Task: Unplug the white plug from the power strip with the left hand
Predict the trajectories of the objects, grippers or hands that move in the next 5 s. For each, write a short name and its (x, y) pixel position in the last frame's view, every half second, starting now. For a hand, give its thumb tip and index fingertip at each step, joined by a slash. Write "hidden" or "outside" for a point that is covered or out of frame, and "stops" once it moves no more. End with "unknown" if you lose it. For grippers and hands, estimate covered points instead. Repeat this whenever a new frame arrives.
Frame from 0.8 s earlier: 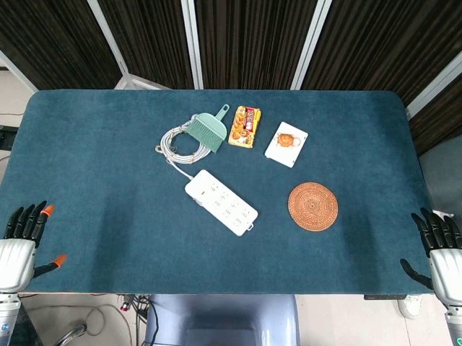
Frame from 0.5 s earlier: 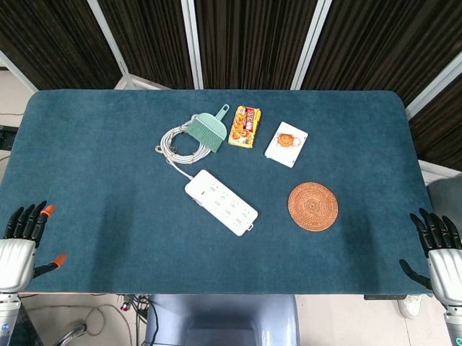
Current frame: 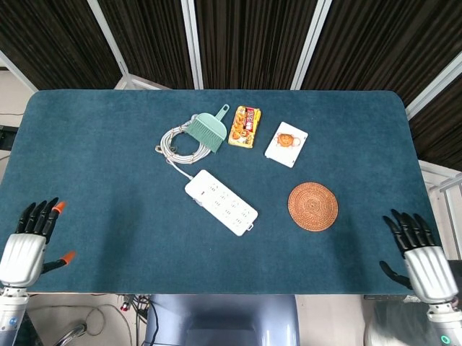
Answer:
left robot hand: (75, 252)/(64, 202) (123, 238)/(125, 187) (165, 225)/(179, 176) (185, 221)/(204, 175) (191, 218)/(214, 176) (193, 218)/(215, 177) (197, 216)/(218, 176) (199, 211)/(219, 177) (201, 207)/(217, 184) (203, 206)/(215, 188) (201, 204)/(214, 188)
right robot hand: (380, 262)/(383, 216) (323, 260)/(312, 223) (274, 256)/(251, 226) (262, 246)/(240, 217) (260, 246)/(238, 217) (258, 249)/(235, 220) stops

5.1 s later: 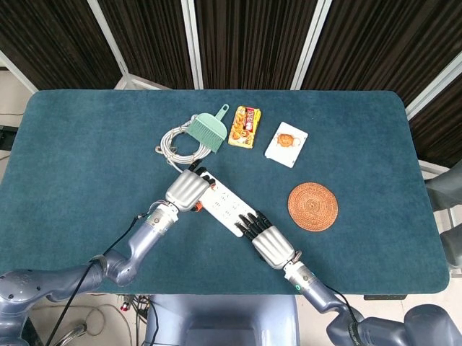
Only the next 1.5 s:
white plug: (204, 196) (198, 190) (175, 190) (152, 202)
left robot hand: (201, 204)/(214, 187) (197, 201)/(209, 181) (174, 202)/(185, 179) (149, 212)/(160, 178)
right robot hand: (258, 252)/(235, 223) (259, 250)/(236, 221) (274, 239)/(252, 205) (313, 225)/(294, 182)

